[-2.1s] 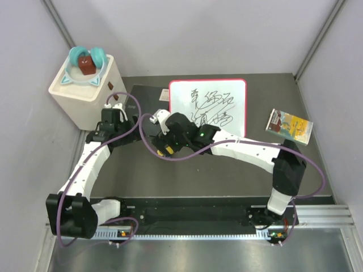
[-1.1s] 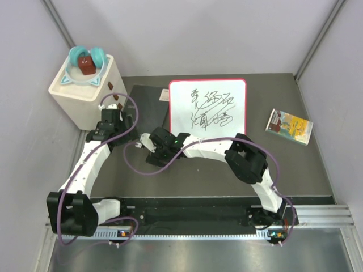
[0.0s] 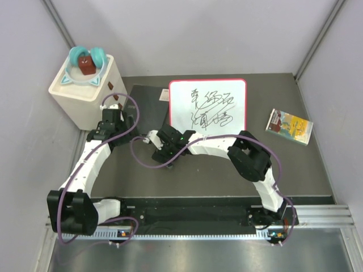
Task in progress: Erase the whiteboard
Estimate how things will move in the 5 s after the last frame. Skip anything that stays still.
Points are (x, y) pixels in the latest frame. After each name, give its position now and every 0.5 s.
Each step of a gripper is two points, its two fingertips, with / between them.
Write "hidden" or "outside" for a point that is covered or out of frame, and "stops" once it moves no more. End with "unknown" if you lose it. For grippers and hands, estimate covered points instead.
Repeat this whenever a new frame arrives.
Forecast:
yellow eraser: hidden hidden hidden hidden (180, 139) (198, 130) (211, 122) (211, 121) (213, 117) (213, 114) hidden
robot's left gripper: (119, 142)/(137, 136) (119, 142)/(137, 136) (118, 143)/(137, 136) (119, 143)/(137, 136) (134, 148)/(149, 143) (157, 134)/(167, 131) (170, 135)/(178, 133) (175, 130)/(179, 129) (176, 131)/(178, 130) (179, 133)/(179, 133) (178, 134)/(178, 134)
robot's right gripper: (167, 165)/(173, 151) (167, 162)/(174, 150) (166, 153)/(169, 149) (169, 154)/(172, 150) (183, 143)/(188, 139) (202, 135)/(207, 132) (211, 128)/(216, 126) (213, 125)/(218, 123) (211, 125)/(216, 124) (211, 120)/(216, 120) (201, 120)/(206, 120)

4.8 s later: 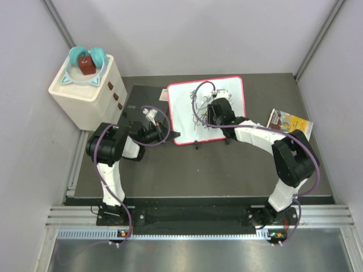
yellow eraser: hidden hidden hidden hidden hidden (205, 131) (211, 130) (223, 123) (240, 116) (223, 120) (226, 119)
robot's right gripper: (208, 120)/(213, 120) (185, 122)/(190, 121) (206, 119)/(211, 120) (196, 128)/(201, 128) (188, 135)/(193, 135) (204, 130)/(209, 130) (211, 128)/(215, 129) (224, 120)/(229, 121) (239, 115)/(244, 116) (219, 119)/(224, 119) (224, 118)/(229, 119)

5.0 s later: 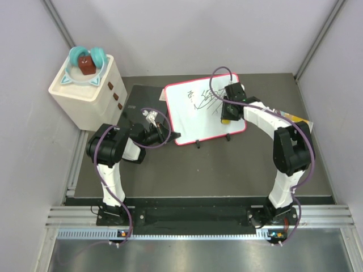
yellow eraser: (226, 119) (230, 118) (226, 119) (219, 121) (221, 118) (216, 108) (197, 112) (218, 113) (227, 109) (229, 99) (212, 95)
robot's right gripper: (224, 118)/(229, 119) (229, 117)/(234, 117) (227, 117)/(232, 117) (216, 120)/(221, 120) (219, 118)/(223, 118) (215, 106)/(219, 106) (192, 112)/(197, 111) (215, 112)/(220, 113) (223, 110)/(228, 111) (234, 94)/(239, 94) (207, 93)/(211, 92)

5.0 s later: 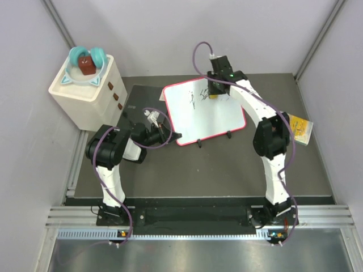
yellow eraser: (213, 94) (198, 103) (210, 108) (232, 106) (211, 103) (188, 102) (193, 96) (210, 90) (220, 90) (226, 96) (226, 92)
robot's right gripper: (209, 94)/(214, 93) (189, 106)/(193, 104) (208, 108)/(212, 107) (234, 107)/(239, 106) (210, 102)/(215, 101) (185, 102)/(189, 101) (187, 95)/(191, 95) (209, 88)/(213, 88) (221, 89)/(226, 90) (224, 95)/(228, 96) (222, 91)/(227, 92)

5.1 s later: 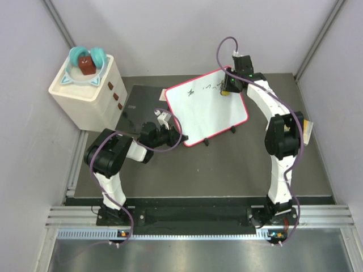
yellow eraser: (226, 91) (226, 79) (221, 85) (219, 84) (230, 85) (231, 93) (223, 90) hidden hidden hidden (185, 86)
robot's right gripper: (222, 90)/(226, 90) (222, 77)/(227, 78) (218, 82)/(222, 82) (217, 84)/(221, 84) (228, 81)/(232, 81) (228, 92)/(232, 93) (216, 87)/(220, 87) (198, 83)/(203, 83) (216, 79)/(221, 80) (208, 82)/(213, 83) (193, 88)/(197, 88)

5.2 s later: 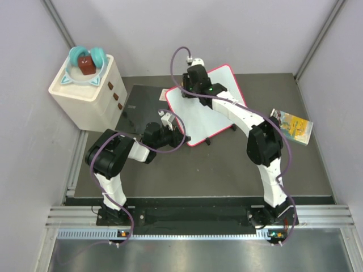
yellow eraser: (185, 86) (179, 91) hidden (213, 87) (230, 89) (232, 90) (227, 89) (232, 92) (238, 105) (238, 131) (235, 149)
robot's right gripper: (183, 93)/(187, 92) (181, 93)/(185, 92) (198, 84)/(203, 84) (202, 85)/(207, 86) (236, 88)/(240, 90) (232, 89)/(236, 91) (223, 87)/(227, 88) (233, 89)/(237, 91) (236, 103)/(240, 105) (234, 129)/(239, 130) (233, 150)/(237, 151)

